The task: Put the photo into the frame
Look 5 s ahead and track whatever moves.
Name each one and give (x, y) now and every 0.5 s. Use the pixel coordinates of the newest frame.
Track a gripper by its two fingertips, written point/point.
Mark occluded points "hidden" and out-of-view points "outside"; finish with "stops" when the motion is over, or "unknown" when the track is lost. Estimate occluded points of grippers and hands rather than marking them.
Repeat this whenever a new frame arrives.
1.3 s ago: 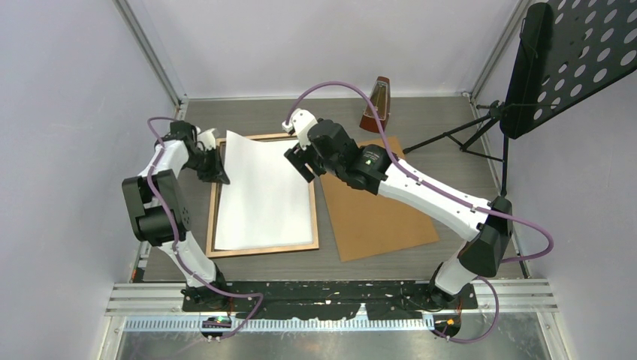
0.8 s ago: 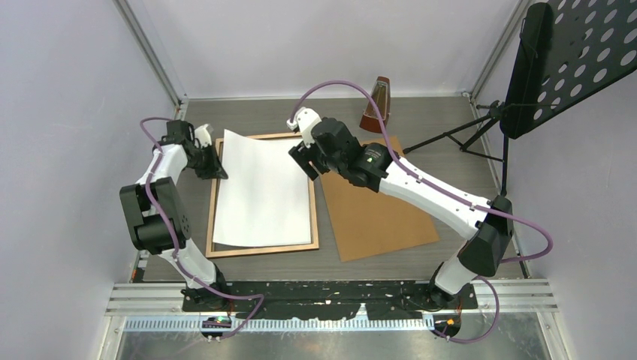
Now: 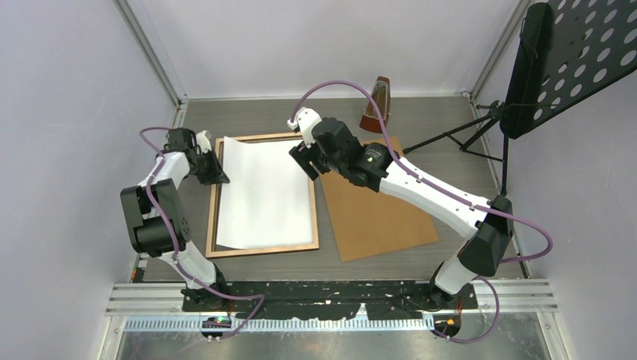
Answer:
robot's left gripper: (228, 180)/(228, 180) (227, 180)/(227, 180) (225, 183)/(228, 181) (211, 186)/(230, 178) (207, 173)/(232, 167) (241, 175)/(265, 177) (257, 196)/(279, 198) (256, 196)/(279, 197) (255, 195)/(278, 196) (254, 195)/(277, 196) (251, 190)/(276, 191)
robot's right gripper: (306, 163)/(324, 145) (305, 163)/(324, 145) (306, 163)/(324, 145) (306, 162)/(325, 144) (332, 160)/(352, 144) (369, 179)/(393, 162) (385, 191)/(408, 175) stops

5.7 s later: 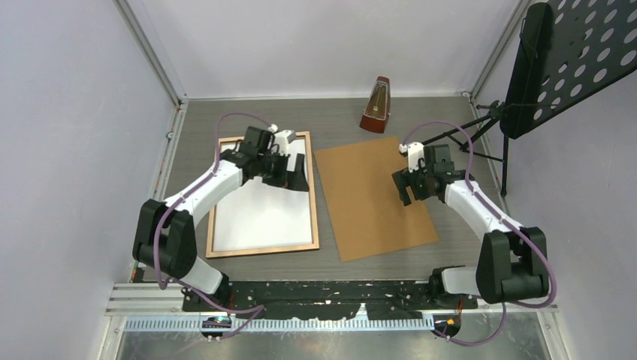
brown backing board: (373, 198) (373, 198) (373, 198) (373, 198) (373, 198) (373, 198) (373, 196) (374, 191) (375, 186) (369, 186) (360, 186)
robot's left gripper: (286, 184)/(308, 188) (324, 190)/(346, 194) (325, 205)/(350, 206) (326, 208)/(353, 209) (327, 212)/(354, 213) (328, 212)/(355, 213) (327, 213)/(354, 214) (326, 213)/(353, 214) (334, 212)/(359, 213) (334, 211)/(359, 213) (334, 197)/(356, 196)
robot's right gripper: (402, 198)/(425, 188) (410, 198)/(432, 192) (408, 194)/(428, 192) (404, 189)/(422, 188) (402, 188)/(419, 187) (400, 183)/(414, 183) (400, 184)/(414, 180) (397, 175)/(412, 168) (391, 164)/(406, 156) (382, 161)/(394, 152) (370, 167)/(379, 156)

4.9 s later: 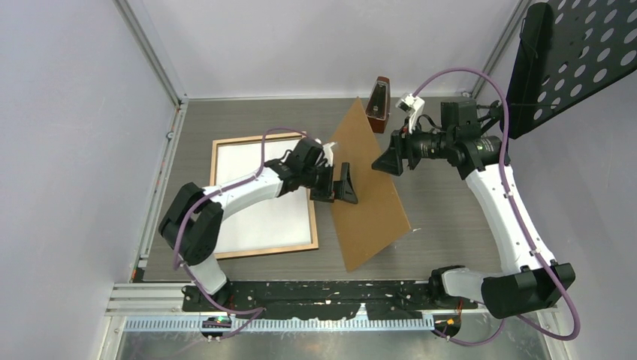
brown backing board: (362, 186) (351, 188) (341, 189) (332, 191) (325, 193) (319, 193) (313, 195) (310, 197) (311, 198) (305, 191) (293, 185)
robot's left gripper: (335, 200)/(357, 200) (323, 183)/(342, 178) (313, 156)/(329, 145) (317, 148)/(332, 132) (314, 167)/(328, 147) (311, 167)/(325, 148) (301, 170)/(312, 157) (295, 176)/(298, 172) (286, 181)/(286, 181) (279, 180)/(280, 180) (264, 171)/(264, 171)
robot's right gripper: (372, 166)/(381, 156) (354, 173)/(361, 160) (339, 178)/(345, 165) (328, 178)/(333, 164) (317, 180)/(322, 166) (313, 177)/(317, 162) (315, 175)/(319, 159) (333, 173)/(339, 158) (345, 184)/(353, 170) (346, 191)/(354, 177) (347, 192)/(355, 178)

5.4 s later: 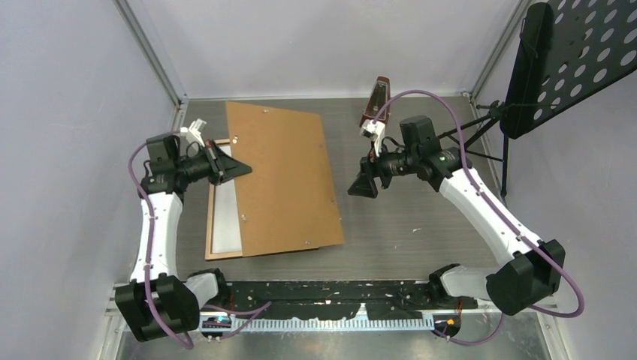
brown backing board: (283, 180) (262, 183) (254, 184) (250, 177) (251, 175) (256, 176) (259, 176) (259, 178) stops
robot's left gripper: (250, 168)/(251, 168) (230, 172)/(230, 172) (220, 169)/(220, 169) (216, 159)/(216, 159) (217, 158)/(218, 158) (225, 159)/(225, 159) (226, 159)/(226, 159) (228, 161)/(228, 160) (229, 163)/(229, 163) stops

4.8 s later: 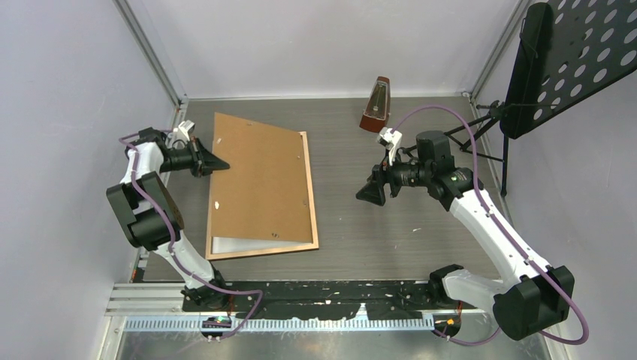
brown backing board: (260, 181) (261, 182) (261, 183) (261, 185) (262, 186) (262, 186) (262, 189) (262, 193) stops
robot's left gripper: (230, 165)/(230, 165) (231, 166)/(231, 166) (231, 168)/(231, 167) (231, 169)/(231, 169) (232, 169)/(232, 169) (232, 169)/(232, 169) (229, 177)/(232, 172) (223, 185)/(232, 175) (213, 189)/(227, 179) (202, 184)/(220, 178) (204, 190)/(223, 186)
robot's right gripper: (357, 195)/(368, 180) (357, 195)/(368, 180) (358, 194)/(368, 179) (358, 194)/(368, 179) (358, 193)/(369, 178) (358, 193)/(369, 178) (358, 193)/(369, 178) (358, 193)/(369, 178) (358, 194)/(368, 179) (353, 191)/(364, 178) (331, 191)/(346, 177)

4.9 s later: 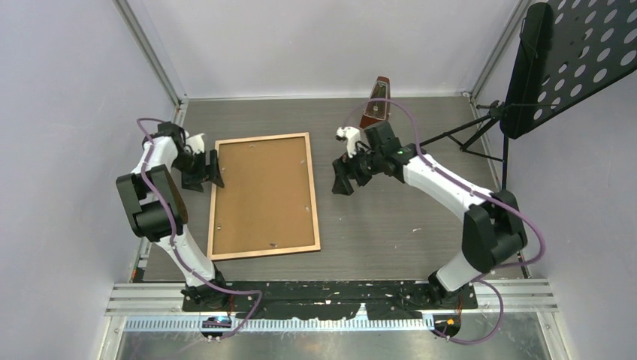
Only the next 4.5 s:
wooden picture frame: (263, 196) (263, 196) (263, 196) (264, 196) (272, 199) (299, 203) (322, 206) (330, 208) stops
brown backing board: (263, 196) (263, 196) (263, 196) (264, 196) (272, 199) (299, 203) (322, 206) (330, 208) stops
robot's left gripper: (204, 190)/(223, 185) (205, 192)/(223, 188) (206, 192)/(223, 189) (204, 191)/(222, 187) (204, 190)/(222, 187) (212, 191)/(231, 190) (247, 186)/(268, 189) (266, 168)/(287, 173) (266, 172)/(286, 179) (271, 175)/(288, 182)
robot's right gripper: (333, 191)/(348, 178) (322, 190)/(338, 179) (307, 186)/(323, 178) (307, 186)/(315, 183) (318, 187)/(323, 185) (356, 187)/(360, 186) (375, 193)/(379, 193) (372, 195)/(383, 195) (372, 191)/(383, 191) (372, 189)/(383, 189)

